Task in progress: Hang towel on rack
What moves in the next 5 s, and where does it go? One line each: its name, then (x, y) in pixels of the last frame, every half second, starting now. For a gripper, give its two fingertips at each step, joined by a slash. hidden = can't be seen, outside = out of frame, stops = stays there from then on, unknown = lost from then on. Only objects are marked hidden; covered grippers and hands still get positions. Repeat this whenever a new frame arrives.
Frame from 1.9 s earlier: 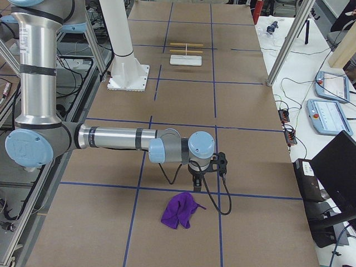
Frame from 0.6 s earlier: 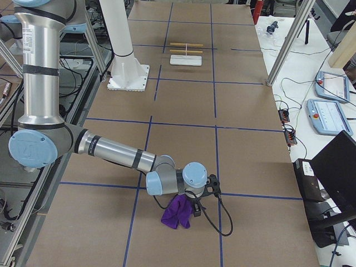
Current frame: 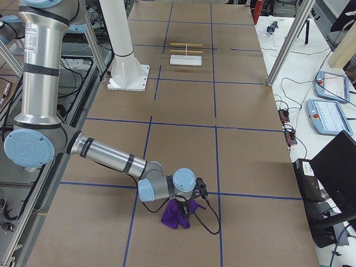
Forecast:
purple towel: (180, 210) (180, 211) (182, 212) (193, 191) (211, 152) (229, 113) (223, 88) (208, 68) (198, 53) (197, 52) (196, 51)
robot's left gripper: outside/(200, 0) outside/(201, 0) outside/(201, 0) outside outside outside/(216, 1) (218, 11)/(219, 11) (212, 28)/(216, 23) (204, 37)/(209, 32) (201, 40)/(205, 35) (200, 42)/(204, 38)
robot's right gripper: (178, 195)/(184, 213) (175, 198)/(181, 215) (178, 206)/(179, 209) (195, 201)/(196, 203) (232, 168)/(233, 170) (233, 112)/(234, 114) (214, 66)/(215, 67) (200, 55)/(201, 56) (194, 51)/(196, 52) stops

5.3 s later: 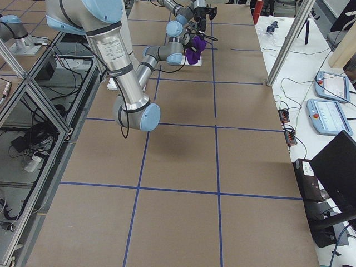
purple towel: (195, 50) (197, 50) (199, 49) (200, 49) (203, 43) hidden hidden hidden hidden (185, 50) hidden
robot's left gripper: (201, 42)/(203, 40) (201, 41)/(201, 41) (201, 41)/(201, 41) (202, 40)/(202, 40) (206, 33)/(206, 33) (202, 23)/(202, 23) (197, 20)/(197, 20) (195, 18)/(195, 18) (190, 28)/(190, 28) (187, 37)/(187, 38) (187, 38)/(187, 39)
robot's right gripper: (193, 49)/(194, 50) (192, 49)/(193, 50) (186, 47)/(193, 54) (183, 48)/(192, 57) (195, 61)/(201, 71) (202, 70)/(206, 80) (202, 75)/(206, 85) (202, 76)/(205, 86) stops

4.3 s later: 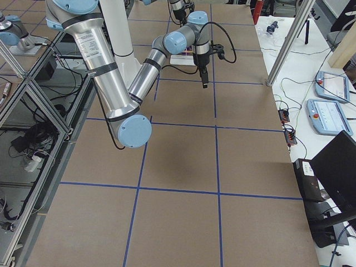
robot's left gripper: (187, 35)/(187, 35) (187, 39)/(187, 39) (189, 34)/(188, 38) (199, 21)/(196, 28) (212, 3)/(208, 11) outside outside outside stops
robot's right gripper: (202, 77)/(205, 88) (202, 78)/(205, 88) (201, 83)/(204, 93) (200, 96)/(204, 106) (202, 118)/(208, 131) (206, 141)/(212, 159) (207, 153)/(213, 173) (209, 167)/(213, 187) stops

